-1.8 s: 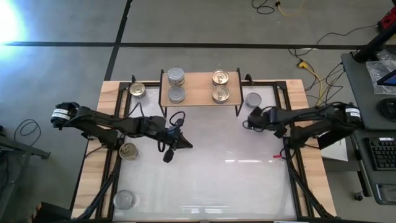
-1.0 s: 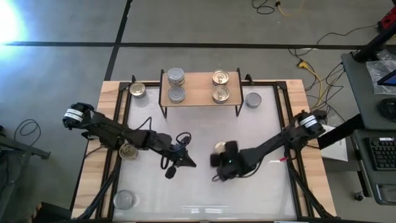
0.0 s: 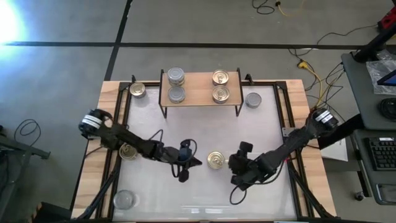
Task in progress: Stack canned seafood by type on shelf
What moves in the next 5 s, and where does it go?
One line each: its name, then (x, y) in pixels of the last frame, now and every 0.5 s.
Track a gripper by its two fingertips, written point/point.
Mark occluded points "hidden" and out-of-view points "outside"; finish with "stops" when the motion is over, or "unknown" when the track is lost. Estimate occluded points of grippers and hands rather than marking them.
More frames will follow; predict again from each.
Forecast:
gold pull-tab can: (215, 160) (215, 160) (216, 159) (217, 159) (217, 164) (214, 164) (217, 133) (219, 101) (222, 70) (221, 73) (220, 74)
robot's left gripper: (202, 164)/(202, 164) (203, 163)/(203, 163) (210, 162)/(210, 162) (209, 158)/(209, 158) (210, 151)/(210, 152) (202, 147)/(202, 147) (196, 142)/(196, 142) (198, 115)/(198, 115) (202, 84)/(203, 84) (215, 72)/(215, 72) (223, 67)/(223, 67)
robot's right gripper: (230, 163)/(232, 156) (225, 168)/(228, 152) (217, 169)/(217, 153) (217, 171)/(217, 155) (217, 173)/(216, 157) (215, 172)/(214, 158) (211, 144)/(213, 128) (214, 81)/(224, 70) (216, 78)/(226, 68) (217, 79)/(226, 70) (217, 81)/(226, 72)

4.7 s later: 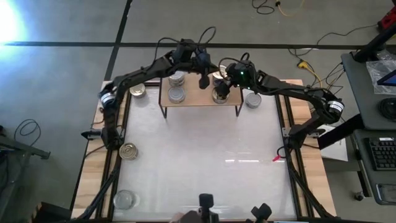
robot's left gripper: (219, 70)/(219, 70) (226, 69)/(226, 69) (227, 72)/(227, 72) (226, 72)/(226, 72) (224, 71)/(224, 71) (223, 71)/(223, 71) (225, 71)/(225, 71) (225, 76)/(225, 76) (209, 132)/(208, 132) (189, 165)/(189, 165) (149, 163)/(149, 163)
robot's right gripper: (216, 80)/(225, 70) (217, 81)/(226, 72) (216, 80)/(225, 71) (216, 79)/(226, 70) (217, 79)/(227, 69) (220, 79)/(230, 69) (228, 76)/(238, 65) (227, 90)/(235, 76) (226, 116)/(232, 101) (223, 141)/(225, 123) (215, 181)/(214, 162)

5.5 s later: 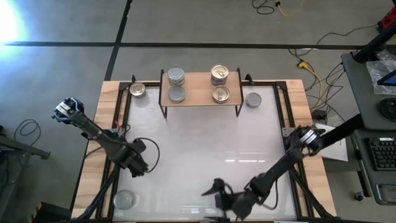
gold pull-tab can: hidden (134, 151) (159, 160) (197, 170) (200, 172) (200, 173) (200, 174) (202, 175) (204, 172) (217, 148) (220, 121)
robot's left gripper: (132, 156)/(132, 156) (129, 155)/(129, 155) (158, 166)/(158, 166) (199, 178)/(199, 178) (187, 174)/(187, 174) (187, 170)/(187, 170) (194, 172)/(194, 172) (195, 172)/(195, 172) (190, 174)/(190, 174) (192, 158)/(192, 158) (204, 129)/(204, 129)
robot's right gripper: (204, 216)/(202, 196) outside/(200, 212) (207, 217)/(204, 196) (216, 198)/(218, 179) (214, 192)/(219, 175) (206, 183)/(210, 167) (198, 182)/(202, 166) (197, 182)/(200, 166) (199, 182)/(202, 167) (214, 158)/(216, 141) (219, 116)/(221, 100)

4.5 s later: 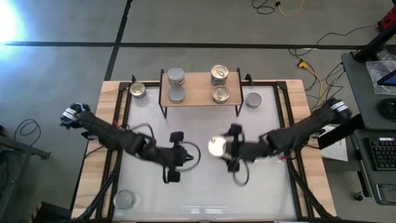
gold pull-tab can: (218, 147) (220, 119) (222, 91) stops
robot's left gripper: (193, 158)/(193, 158) (204, 127)/(204, 127) (208, 95)/(208, 95) (218, 86)/(218, 86) (223, 88)/(223, 88) (223, 89)/(223, 89) (223, 89)/(223, 89) (222, 90)/(222, 90) (223, 87)/(223, 87) (223, 95)/(223, 95) (205, 114)/(205, 114)
robot's right gripper: (215, 155)/(217, 138) (220, 114)/(221, 98) (219, 100)/(220, 87) (219, 97)/(219, 84) (219, 100)/(219, 86) (219, 99)/(220, 85) (221, 98)/(222, 84) (226, 99)/(227, 84) (241, 91)/(249, 78) (251, 106)/(257, 96) (257, 98)/(261, 96)

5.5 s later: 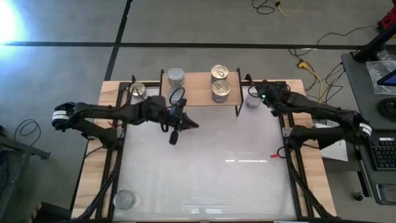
silver can: (253, 100) (253, 100) (253, 100) (255, 104) (256, 117) (243, 137) (222, 152) (213, 158) stops
robot's left gripper: (199, 126)/(199, 127) (195, 155)/(195, 155) (191, 168)/(191, 168) (191, 169)/(191, 169) (192, 166)/(192, 166) (191, 165)/(191, 165) (194, 163)/(194, 163) (188, 163)/(188, 163) (191, 161)/(191, 161) (196, 158)/(197, 169) (202, 157)/(205, 172)
robot's right gripper: (264, 93)/(265, 95) (256, 99)/(257, 102) (255, 96)/(256, 99) (256, 103)/(257, 104) (256, 119)/(257, 120) (244, 136)/(246, 137) (216, 159)/(217, 157) (219, 149)/(220, 147) (229, 155)/(229, 153) (226, 161)/(229, 152) (223, 156)/(226, 142)

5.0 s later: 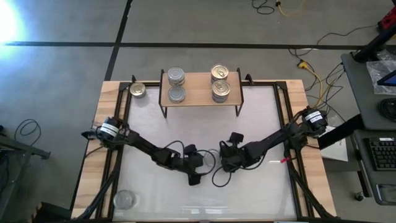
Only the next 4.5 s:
silver can: (212, 158) (210, 156) (209, 155) (206, 155) (206, 155) (206, 156) (206, 156) (195, 141) (184, 126) (173, 111)
robot's left gripper: (202, 157)/(205, 172) (201, 151)/(204, 166) (203, 149)/(205, 164) (205, 150)/(207, 165) (203, 148)/(206, 163) (204, 149)/(207, 164) (206, 148)/(209, 163) (205, 147)/(208, 161) (188, 134)/(189, 150) (172, 104)/(175, 120)
robot's right gripper: (224, 156)/(227, 142) (219, 156)/(222, 142) (219, 152)/(222, 138) (214, 153)/(217, 139) (214, 154)/(217, 140) (215, 155)/(218, 141) (214, 157)/(217, 143) (215, 155)/(219, 141) (208, 152)/(209, 135) (189, 129)/(191, 115)

